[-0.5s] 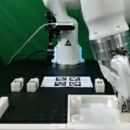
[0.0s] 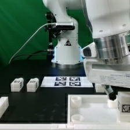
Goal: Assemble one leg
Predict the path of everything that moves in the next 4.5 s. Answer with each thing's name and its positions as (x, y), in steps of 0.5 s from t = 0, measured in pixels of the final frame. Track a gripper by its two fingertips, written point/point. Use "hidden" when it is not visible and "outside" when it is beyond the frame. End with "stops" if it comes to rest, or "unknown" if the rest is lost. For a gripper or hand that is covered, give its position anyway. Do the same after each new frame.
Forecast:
white square tabletop: (98, 111) (98, 111) (98, 111) (98, 111) (98, 110) (98, 110) (98, 111) (98, 111) (98, 109) (98, 108)
gripper: (115, 100)/outside (111, 103)/outside (118, 102)/outside (122, 101)/(129, 105) (129, 101)/(129, 106) (127, 99)/outside (117, 99)/outside (113, 101)/outside (122, 101)/outside (129, 101)/outside

